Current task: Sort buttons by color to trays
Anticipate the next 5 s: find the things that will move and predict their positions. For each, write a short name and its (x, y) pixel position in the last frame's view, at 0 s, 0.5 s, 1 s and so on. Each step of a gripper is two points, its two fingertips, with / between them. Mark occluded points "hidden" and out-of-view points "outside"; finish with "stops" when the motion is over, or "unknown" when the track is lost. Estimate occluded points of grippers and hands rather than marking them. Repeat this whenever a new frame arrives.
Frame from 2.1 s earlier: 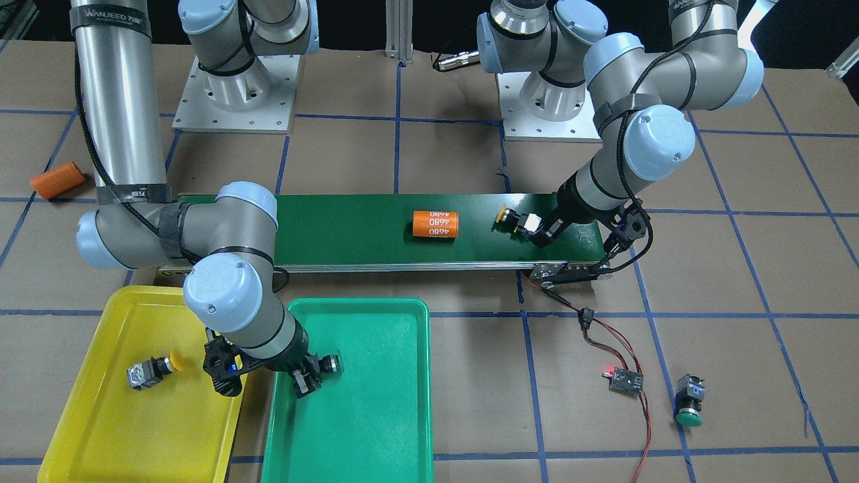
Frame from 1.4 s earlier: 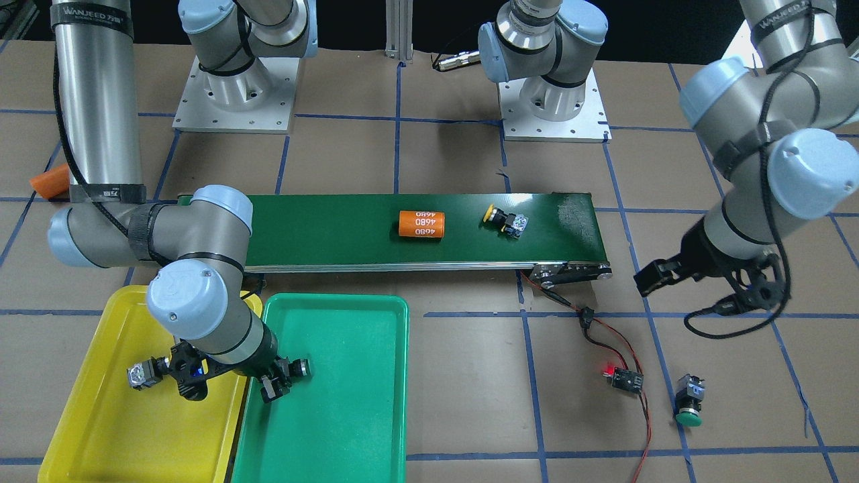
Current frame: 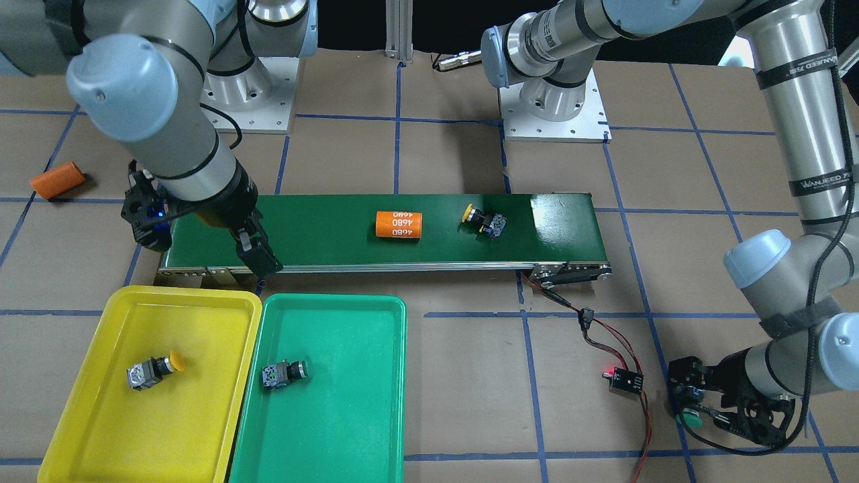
orange cylinder with white lettering: (399, 225) (387, 225) (377, 225) (368, 225) (358, 225) (347, 225) (337, 225) (327, 225) (318, 225) (308, 225) (297, 225)
yellow push button: (483, 221) (472, 221) (463, 221) (455, 221) (445, 221) (436, 221) (426, 221) (416, 221) (406, 222) (396, 222) (387, 223)
green push button: (690, 400) (689, 384) (645, 323) (576, 236) (552, 231) (528, 226) (516, 226) (506, 227) (497, 227) (489, 227) (479, 228)
robot's left gripper: (711, 399)/(669, 382) (690, 386)/(673, 379) (663, 316)/(645, 306) (587, 233)/(574, 220) (553, 218)/(545, 204) (552, 232)/(534, 205) (593, 240)/(553, 206) (625, 256)/(567, 236) (624, 261)/(567, 258) (625, 252)/(568, 255) (628, 252)/(570, 254)
robot's right gripper: (274, 253)/(256, 206) (269, 235)/(253, 189) (272, 229)/(255, 183) (279, 220)/(264, 175) (304, 217)/(288, 174) (312, 226)/(299, 183) (311, 229)/(304, 184) (318, 229)/(317, 183) (339, 221)/(335, 176) (373, 226)/(364, 182) (375, 235)/(370, 191)

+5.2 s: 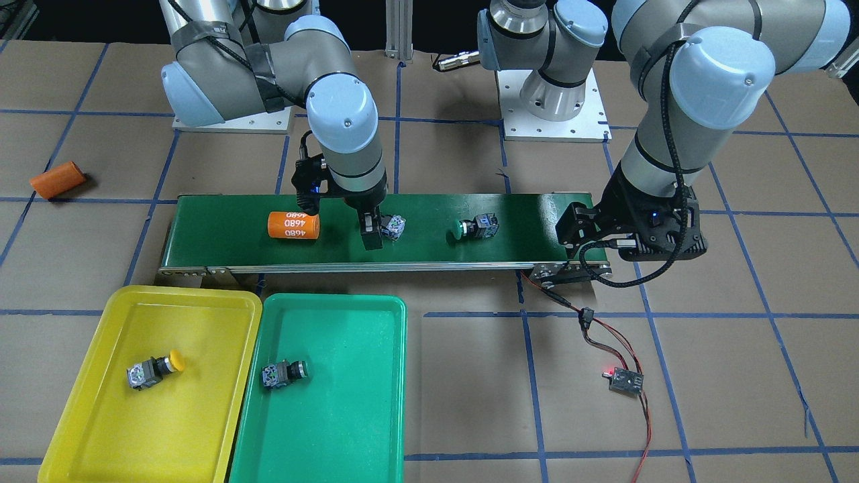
orange cylinder with white lettering: (293, 225) (283, 225) (273, 225) (263, 225) (254, 225) (245, 225) (235, 225) (225, 225) (216, 225) (204, 226) (194, 226)
yellow push button: (383, 223) (373, 223) (365, 221) (358, 220) (306, 259) (255, 296) (241, 310) (226, 324) (212, 337) stops
green push button: (475, 228) (465, 228) (456, 228) (447, 228) (438, 228) (429, 228) (420, 228) (410, 228) (401, 228) (392, 229) (383, 229)
robot's left gripper: (629, 252)/(570, 254) (629, 252)/(570, 255) (629, 253)/(570, 255) (632, 253)/(572, 255) (632, 252)/(573, 254) (641, 241)/(580, 243) (649, 230)/(586, 231) stops
robot's right gripper: (375, 239)/(371, 196) (373, 242)/(370, 198) (371, 237)/(367, 195) (368, 230)/(364, 210) (338, 253)/(331, 233) (270, 310)/(261, 290) (236, 340)/(224, 321) (229, 343)/(217, 325) (226, 340)/(205, 308) (238, 276)/(208, 234) (289, 214)/(266, 170)

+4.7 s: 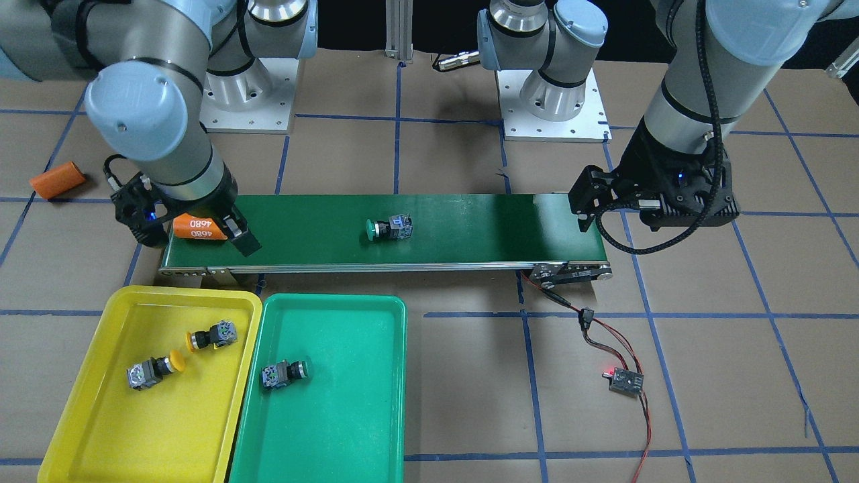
orange cylinder with white lettering: (200, 227) (191, 226) (182, 226) (169, 227) (143, 232) (117, 238) stops
green push button: (389, 229) (380, 229) (372, 229) (363, 230) (353, 230) (343, 231) (334, 231) (324, 232) (312, 244) (304, 270) (319, 315)
robot's right gripper: (250, 246)/(221, 204) (307, 213)/(285, 170) (341, 223)/(326, 181) (349, 225)/(335, 185) (354, 229)/(339, 190) (354, 236)/(339, 198) (352, 237)/(337, 198) (343, 235)/(326, 198) (336, 234)/(330, 220) (325, 273)/(318, 258) (336, 342)/(327, 326)

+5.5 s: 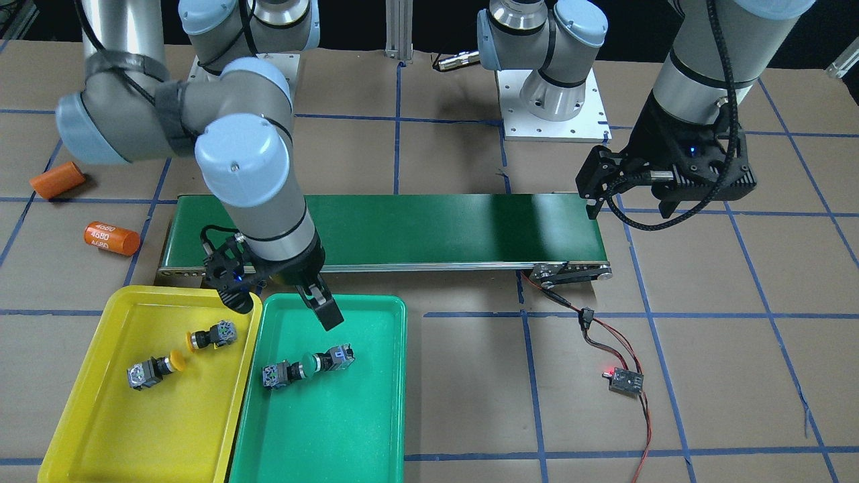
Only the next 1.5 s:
robot's right gripper: (331, 324)/(305, 282) (309, 213)/(262, 183) (285, 160)/(224, 149) (272, 155)/(211, 149)

